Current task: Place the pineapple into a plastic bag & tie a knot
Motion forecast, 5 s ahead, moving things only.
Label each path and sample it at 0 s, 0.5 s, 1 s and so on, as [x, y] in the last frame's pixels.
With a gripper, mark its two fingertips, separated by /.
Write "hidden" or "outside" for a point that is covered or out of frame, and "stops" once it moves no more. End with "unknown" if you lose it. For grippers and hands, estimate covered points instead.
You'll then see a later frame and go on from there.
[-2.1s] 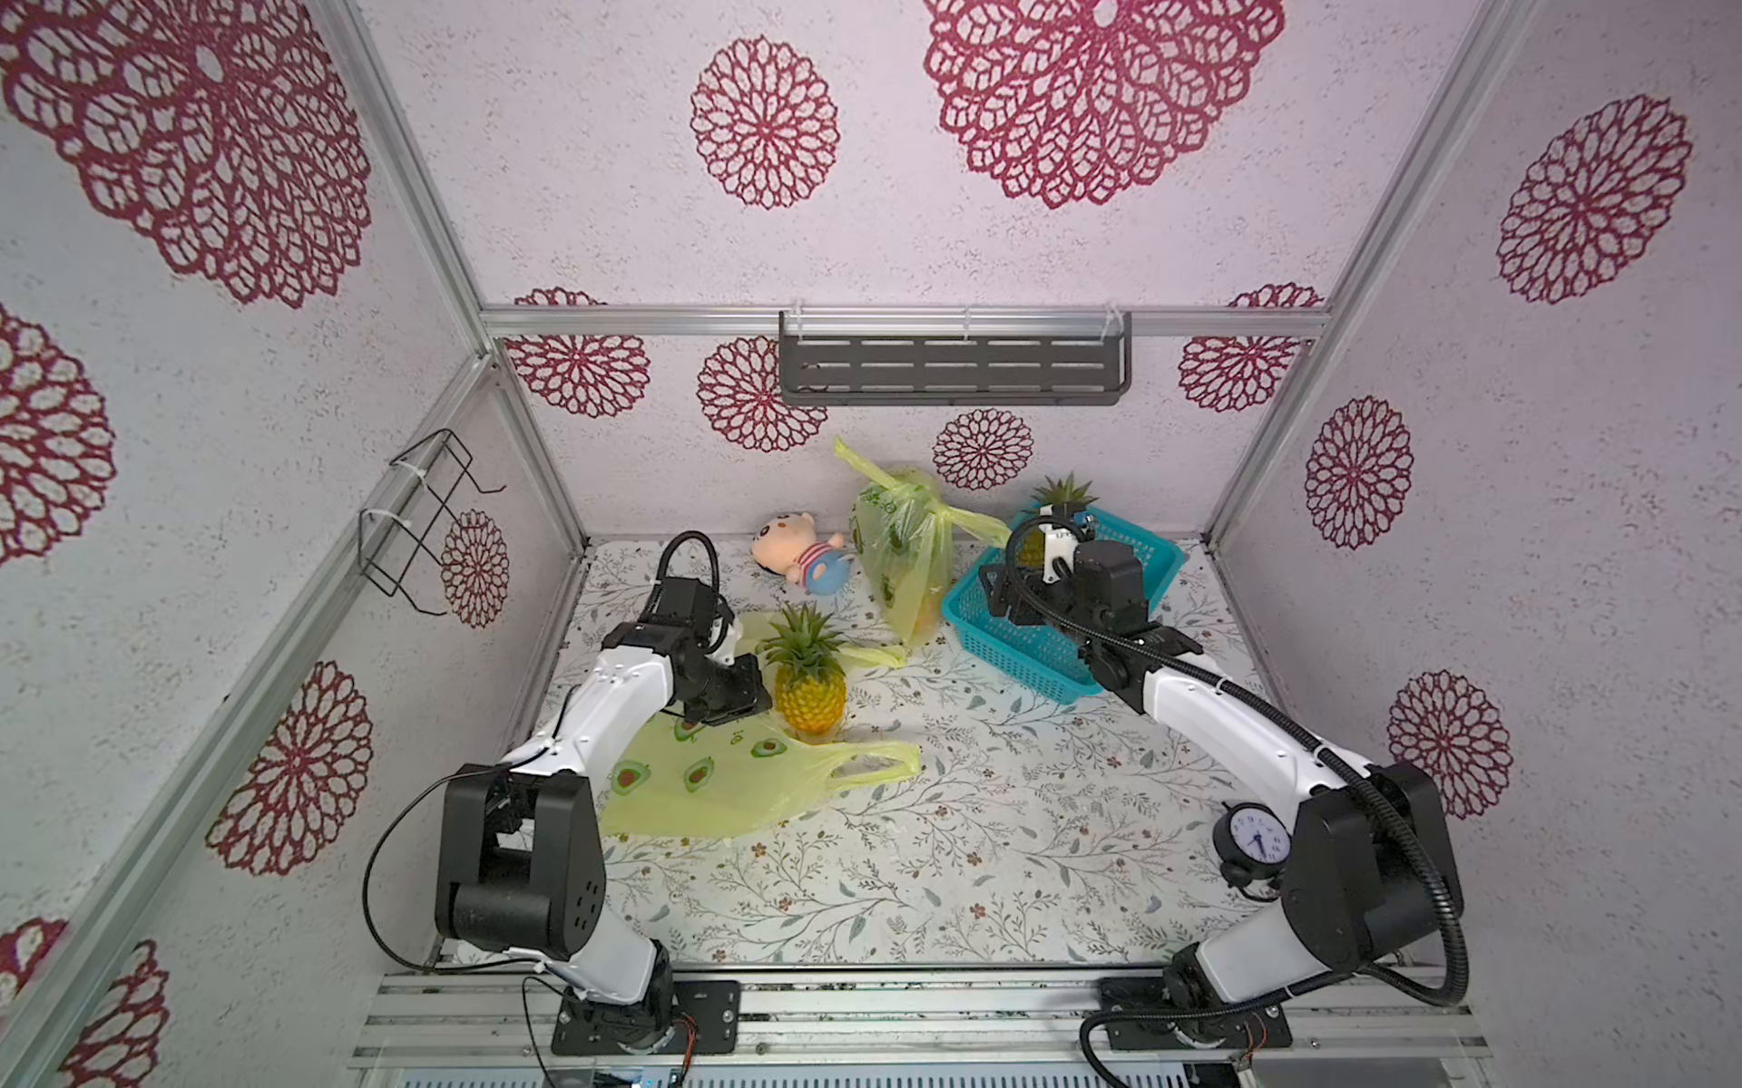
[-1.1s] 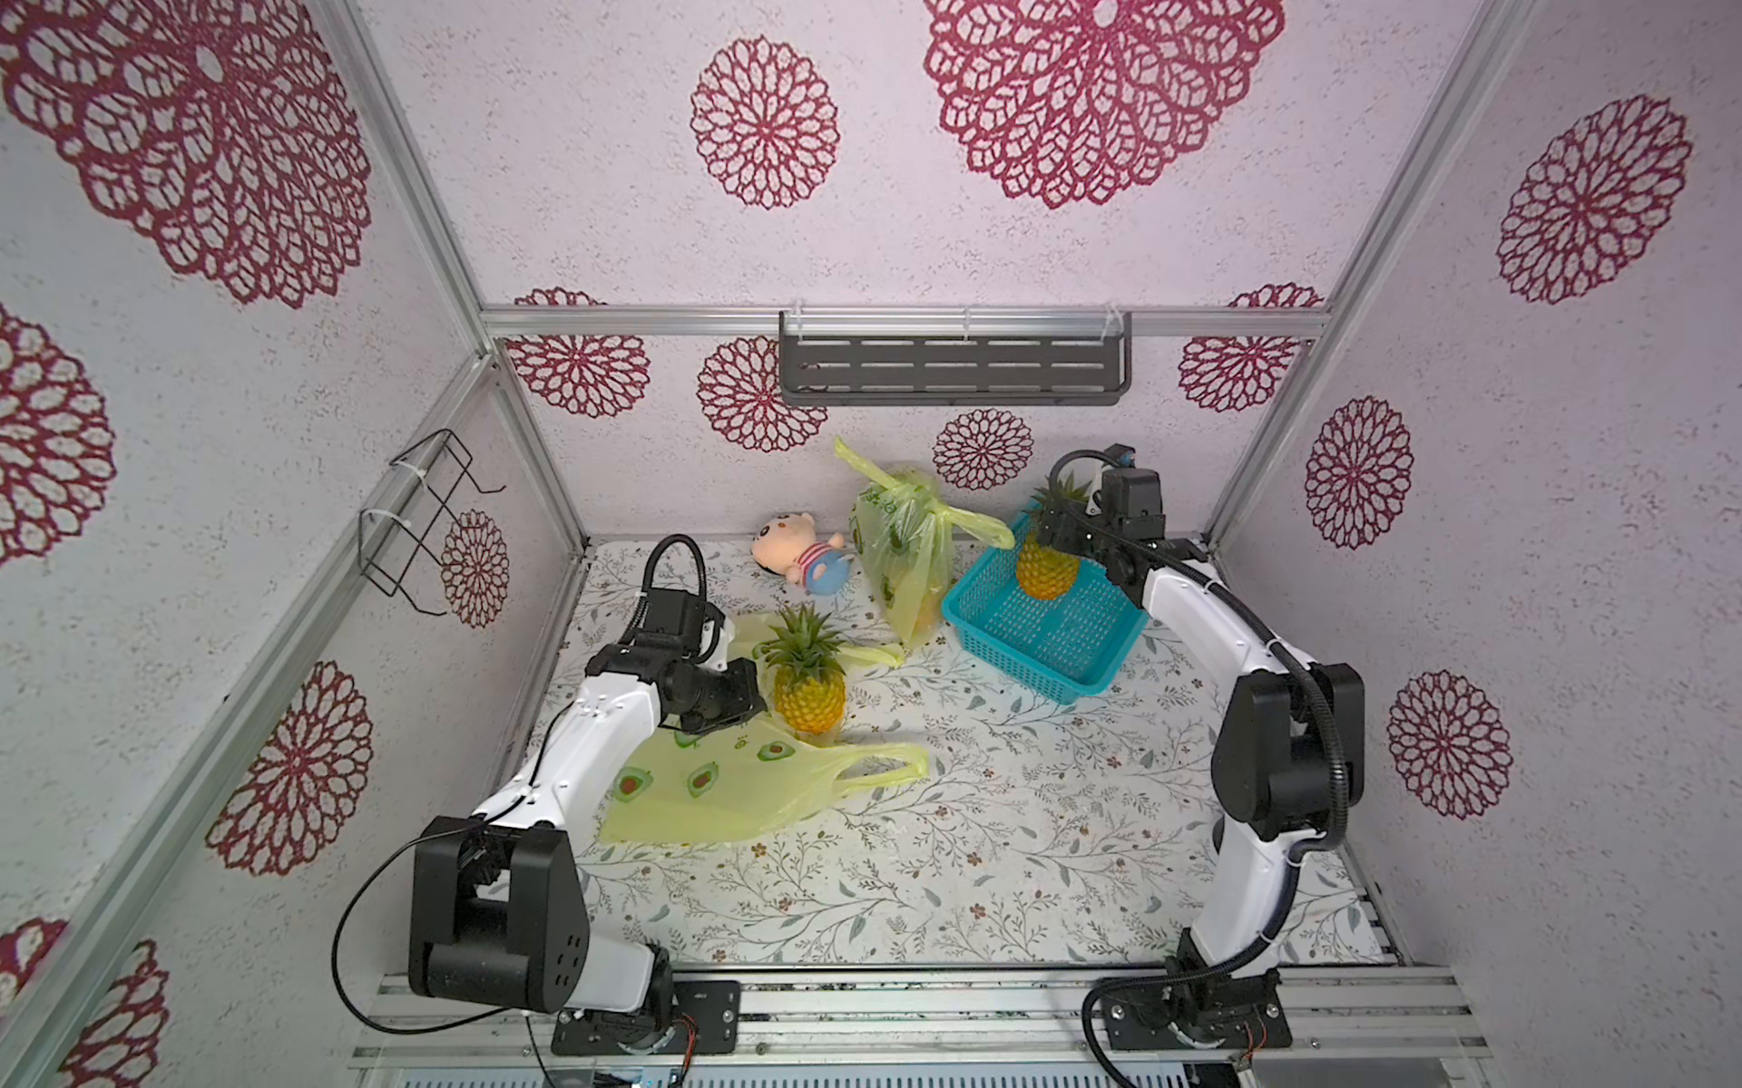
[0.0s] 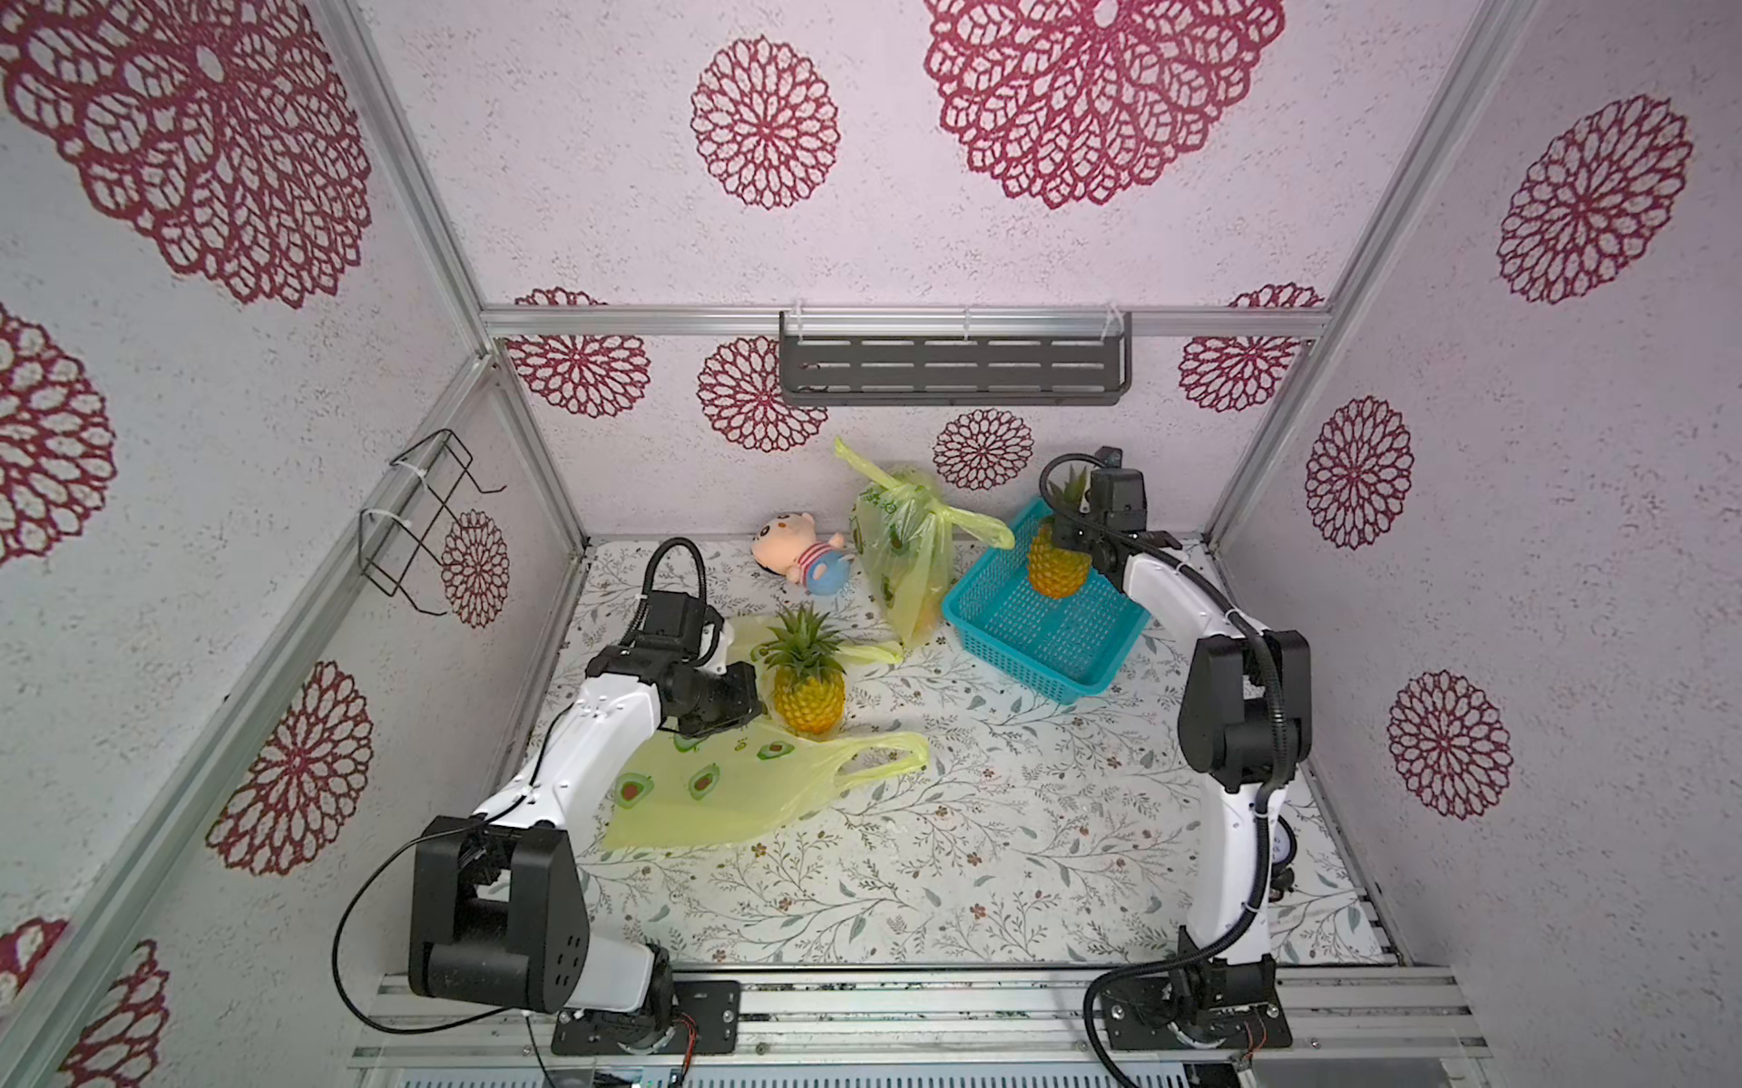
pineapple: [1062, 544] [1086, 541] [1037, 604] [964, 639] [920, 658] [836, 702] [838, 706] [843, 709] [835, 713] [814, 721] [803, 724]
robot's right gripper: [1075, 515]/[1077, 515] [1104, 513]/[1107, 514] [1060, 579]/[1062, 579] [991, 615]/[993, 615] [944, 635]/[946, 635] [863, 678]/[865, 677] [859, 681]/[860, 681] [866, 690]/[868, 689] [869, 702]/[870, 701] [837, 703]/[838, 702] [821, 710]/[821, 709]

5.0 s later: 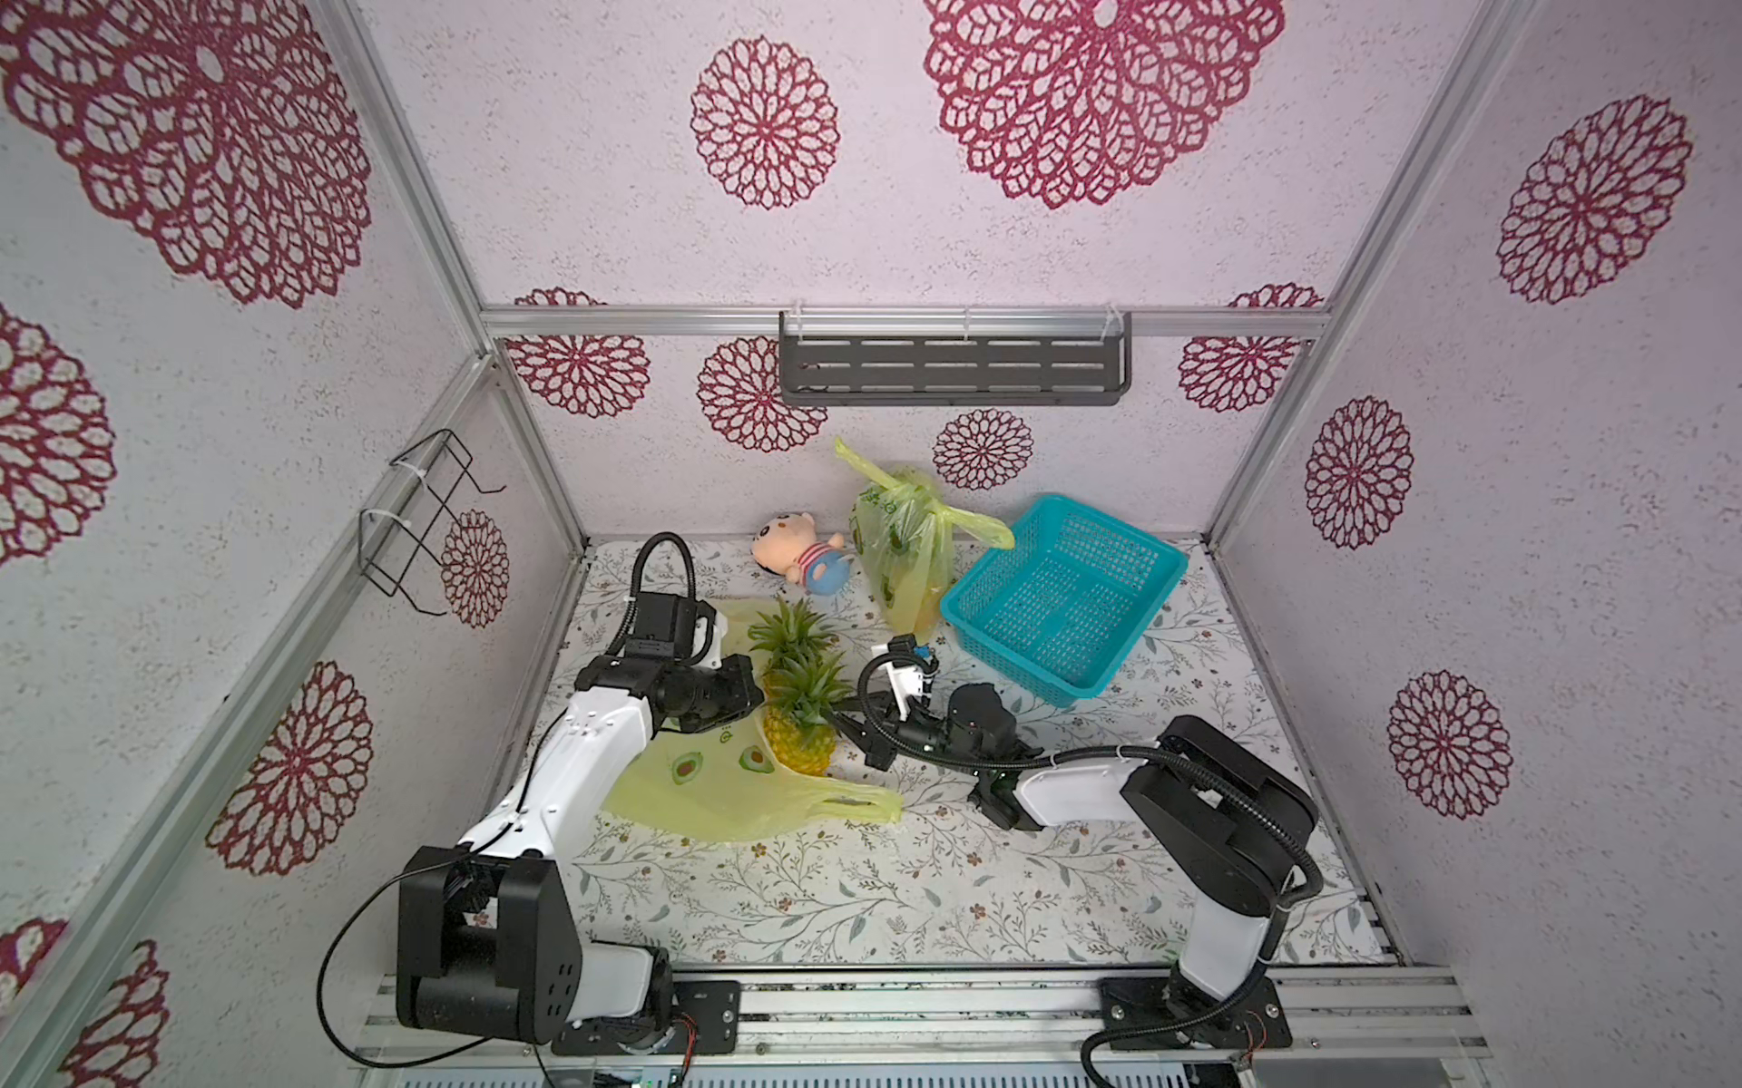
pineapple: [803, 724] [792, 721] [786, 720] [775, 717] [763, 715] stops
robot's left gripper: [760, 698]/[761, 698] [759, 695]/[760, 694] [748, 693]/[750, 691] [706, 684]/[738, 669] [716, 673]/[783, 671] [833, 704]/[894, 746] [843, 747]/[890, 790] [851, 763]/[853, 765] [835, 746]/[836, 747] stops
robot's right gripper: [821, 710]/[821, 709] [807, 709]/[808, 708] [793, 713]/[796, 710] [786, 702]/[805, 679] [856, 632]/[892, 609] [921, 629]/[961, 626] [959, 624]/[998, 630] [963, 632]/[1000, 638] [866, 655]/[897, 655] [839, 676]/[866, 673] [836, 679]/[864, 676]

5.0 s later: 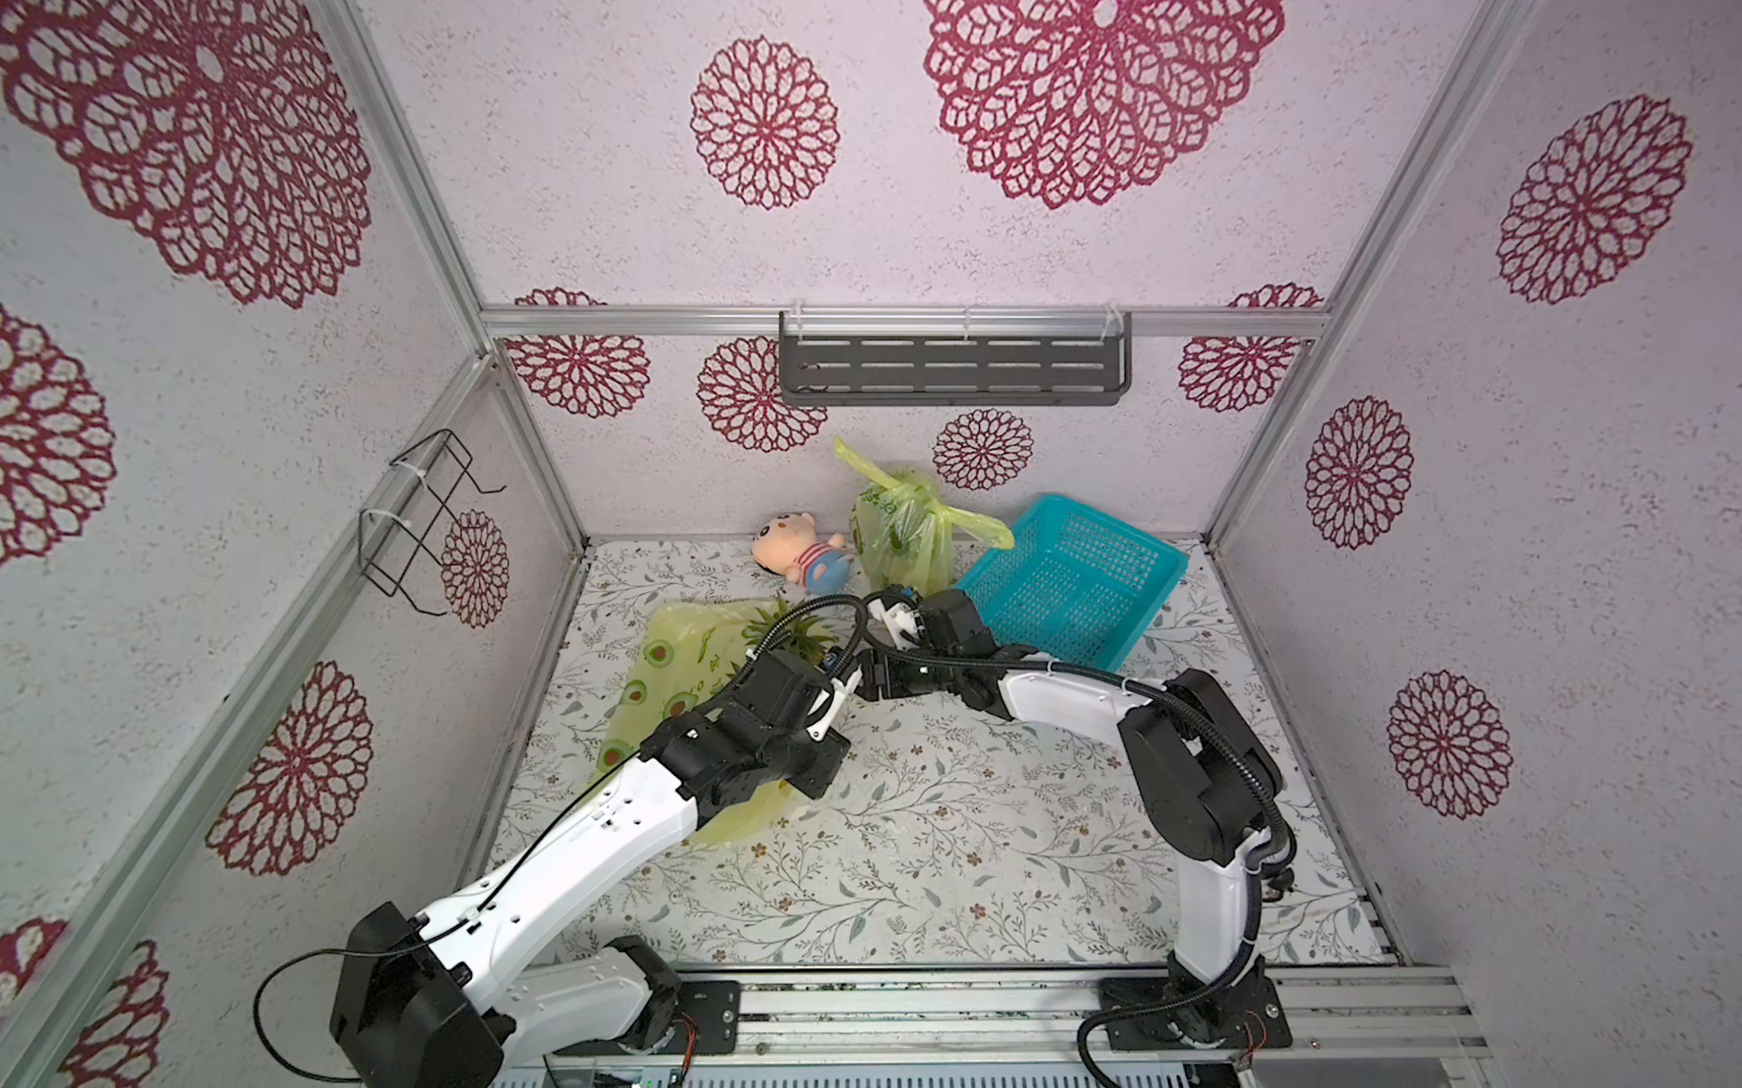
yellow-green avocado-print plastic bag: [708, 718] [708, 718] [825, 729] [816, 658] [831, 658] [846, 642] [855, 650] [855, 666] stops
pineapple: [754, 713] [754, 713] [803, 745] [790, 687] [801, 690] [821, 686] stops
pineapple: [792, 675] [792, 675] [860, 713] [849, 659] [863, 662] [876, 668] stops
robot's left gripper: [832, 743]/[834, 744] [822, 737]/[824, 738] [740, 666]/[742, 667] [699, 539]/[701, 539] [711, 584]/[713, 584] [716, 504]/[718, 504] [751, 515]/[752, 515] [732, 586]/[792, 610] [734, 598]/[796, 631] [771, 569]/[777, 572] [838, 578]/[839, 579]
robot's right gripper: [836, 679]/[864, 676] [851, 676]/[852, 676] [881, 598]/[882, 598] [937, 511]/[939, 511] [954, 564]/[955, 564] [966, 509]/[967, 509] [967, 556]/[969, 556] [959, 594]/[961, 594] [947, 591]/[948, 590] [937, 603]/[938, 602] [889, 638]/[891, 635]

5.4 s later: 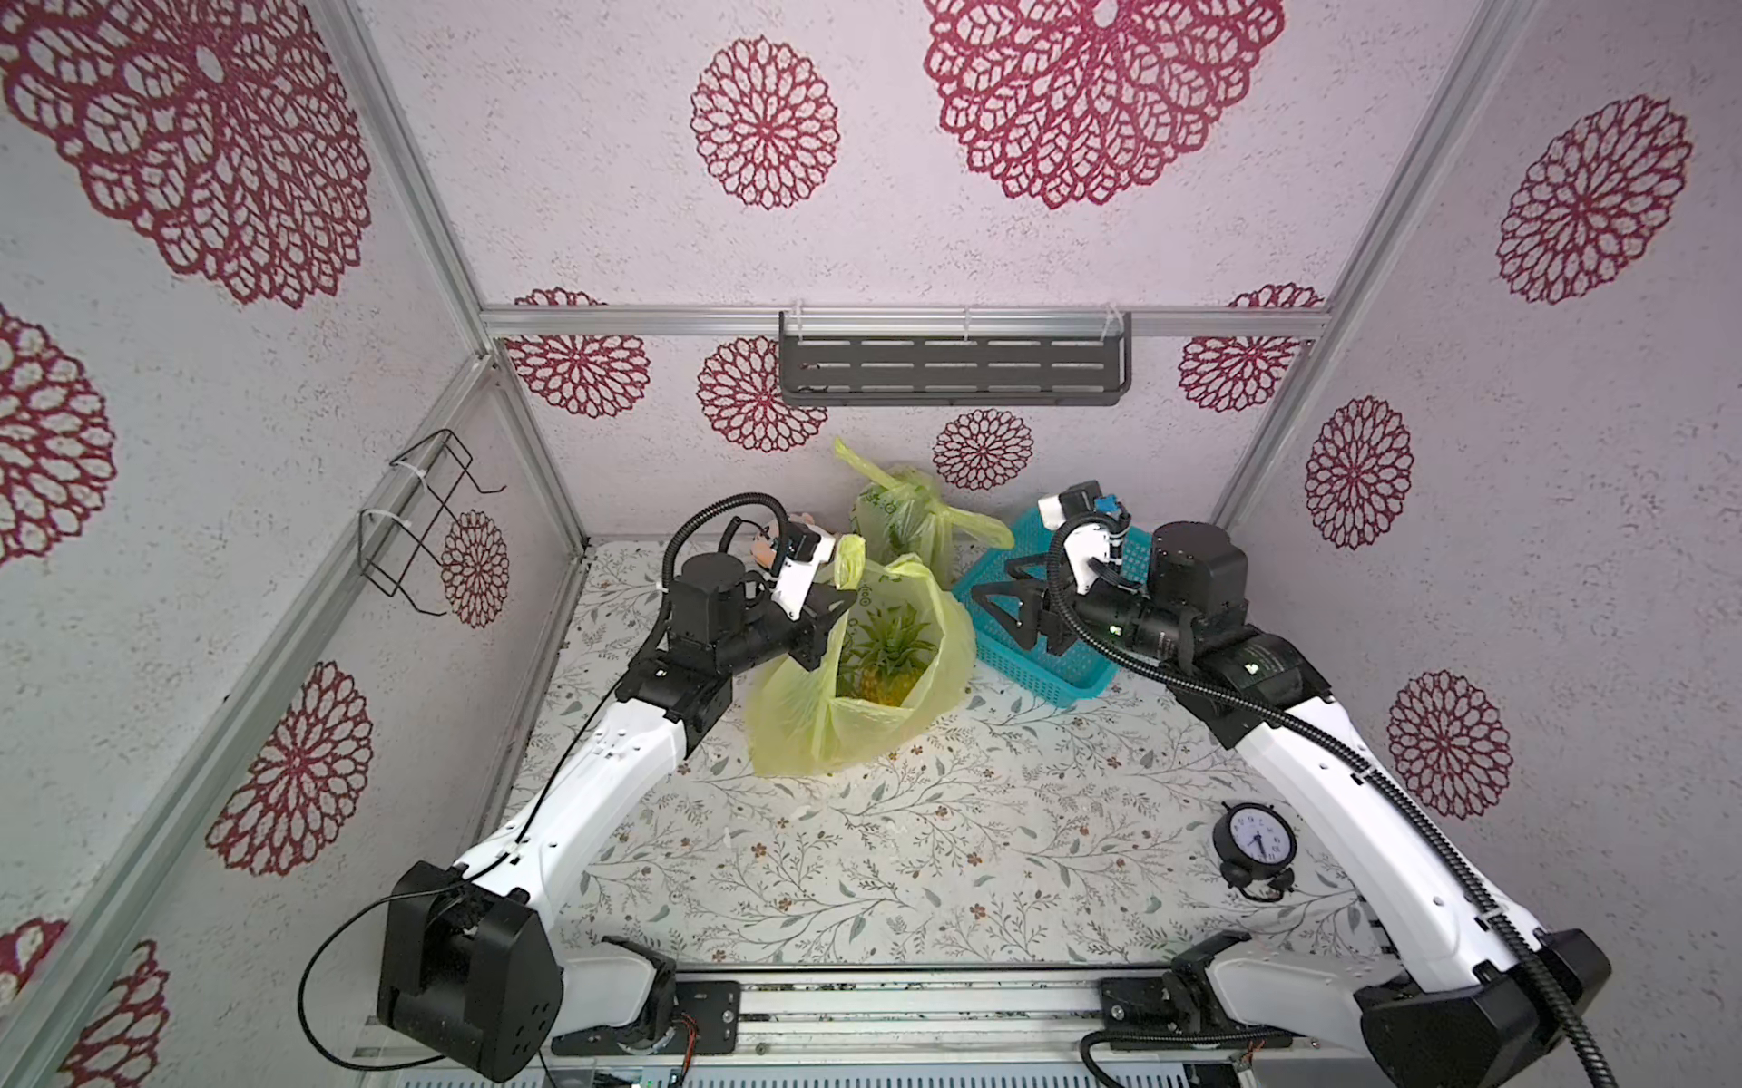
robot's left gripper: [854, 595]/[855, 596] [851, 571]/[852, 572] [857, 564]/[858, 565] [860, 571]/[863, 572] [805, 577]/[862, 616] [848, 579]/[904, 638] [869, 548]/[906, 588] [897, 551]/[898, 552] [862, 592]/[864, 593] [854, 586]/[856, 587] [849, 596]/[851, 597]
robot's right gripper: [970, 593]/[1002, 569] [923, 520]/[950, 505] [855, 530]/[875, 513] [857, 522]/[859, 521] [869, 524]/[870, 524] [869, 522]/[869, 522] [870, 524]/[871, 524] [872, 524]/[873, 523] [894, 523]/[895, 523] [893, 590]/[894, 589] [870, 637]/[871, 636]

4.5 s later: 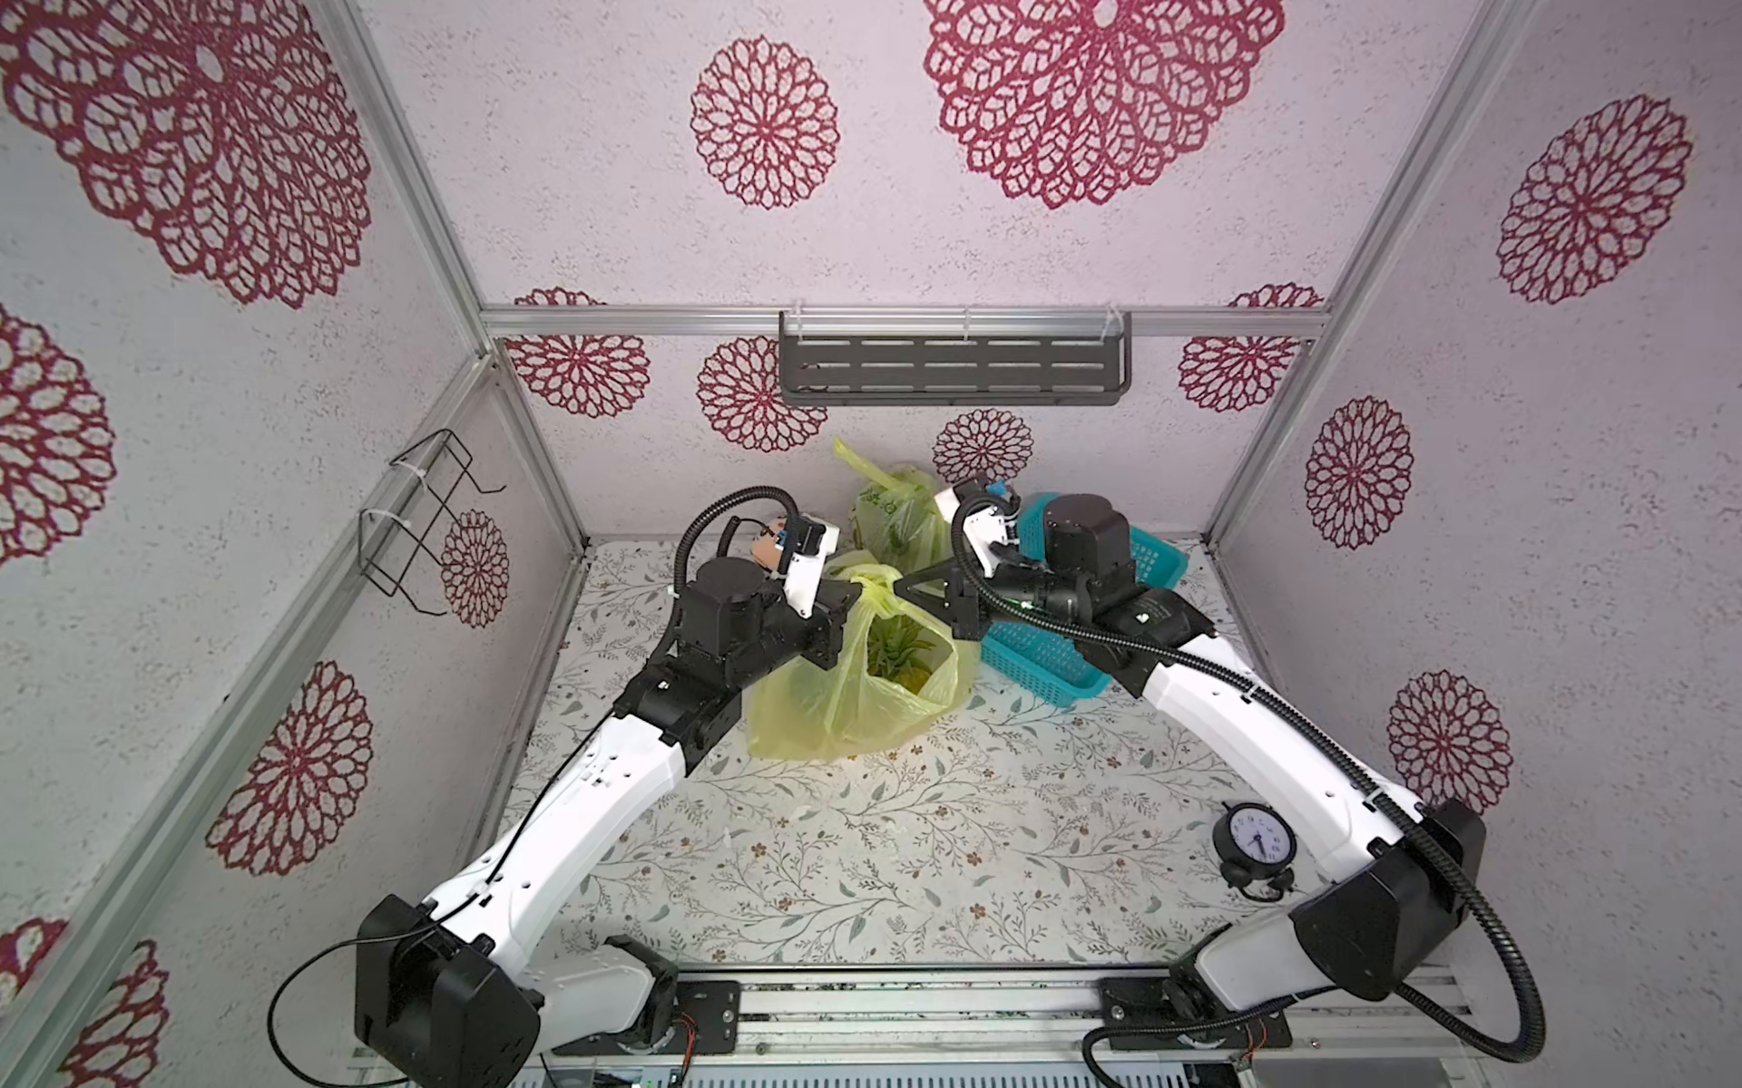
robot's left gripper: [854, 586]/[856, 587] [849, 596]/[851, 597] [844, 596]/[845, 597] [849, 596]/[851, 596] [842, 601]/[844, 602] [841, 608]/[843, 609] [827, 646]/[828, 647] [768, 589]/[803, 602] [791, 596]/[813, 593] [837, 630]/[851, 629] [831, 631]/[849, 632]
robot's right gripper: [893, 589]/[894, 589] [870, 637]/[871, 636] [885, 621]/[886, 620] [851, 635]/[852, 634] [858, 587]/[859, 586] [849, 589]/[850, 588] [840, 585]/[841, 584] [841, 582]/[843, 582] [835, 577]/[836, 577] [820, 570]/[821, 570] [816, 571]/[816, 571]

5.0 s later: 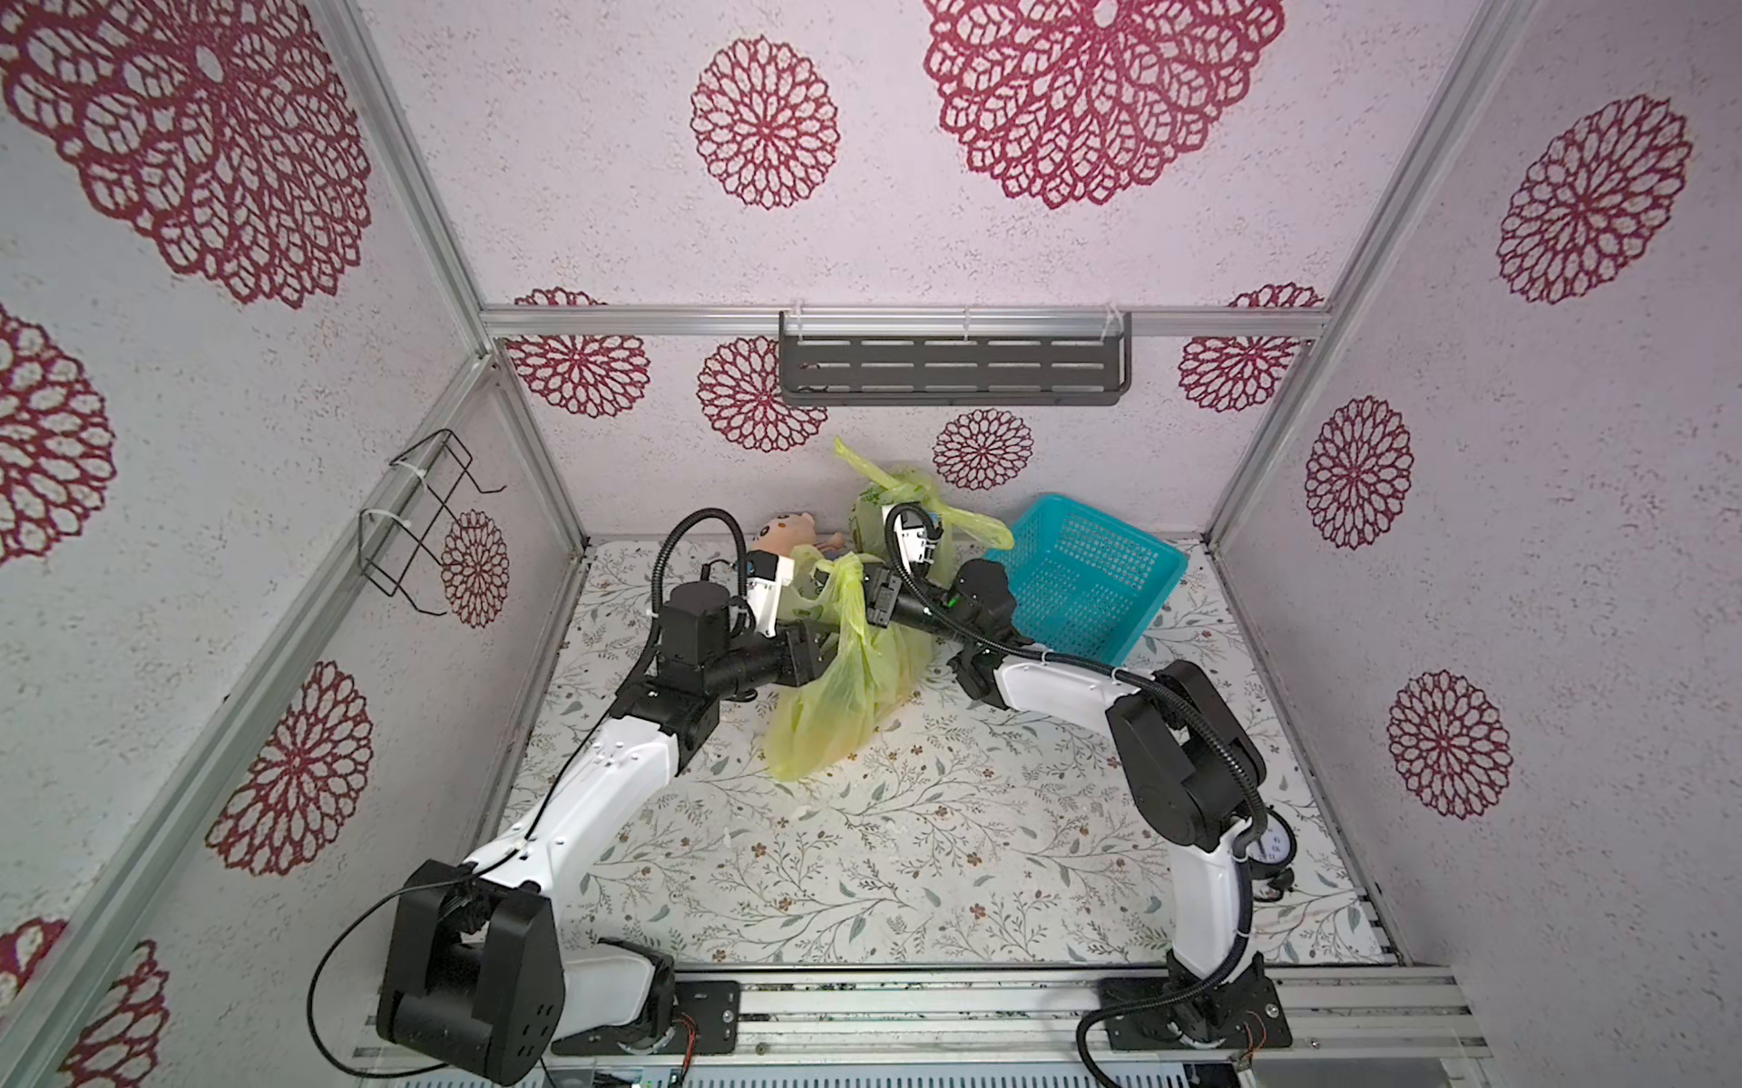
robot's left gripper: [834, 633]/[851, 634] [786, 594]/[808, 596] [789, 568]/[810, 556] [810, 563]/[820, 555] [811, 555]/[812, 554] [804, 554]/[807, 553] [800, 561]/[815, 551] [803, 555]/[804, 554] stops
robot's right gripper: [816, 572]/[816, 572] [814, 567]/[815, 567] [810, 569]/[810, 569] [808, 571]/[808, 571] [809, 570]/[810, 569] [812, 573]/[812, 573] [811, 568]/[811, 568] [814, 574]/[814, 574] [865, 594]/[875, 593] [852, 609]/[880, 609] [807, 627]/[847, 612]

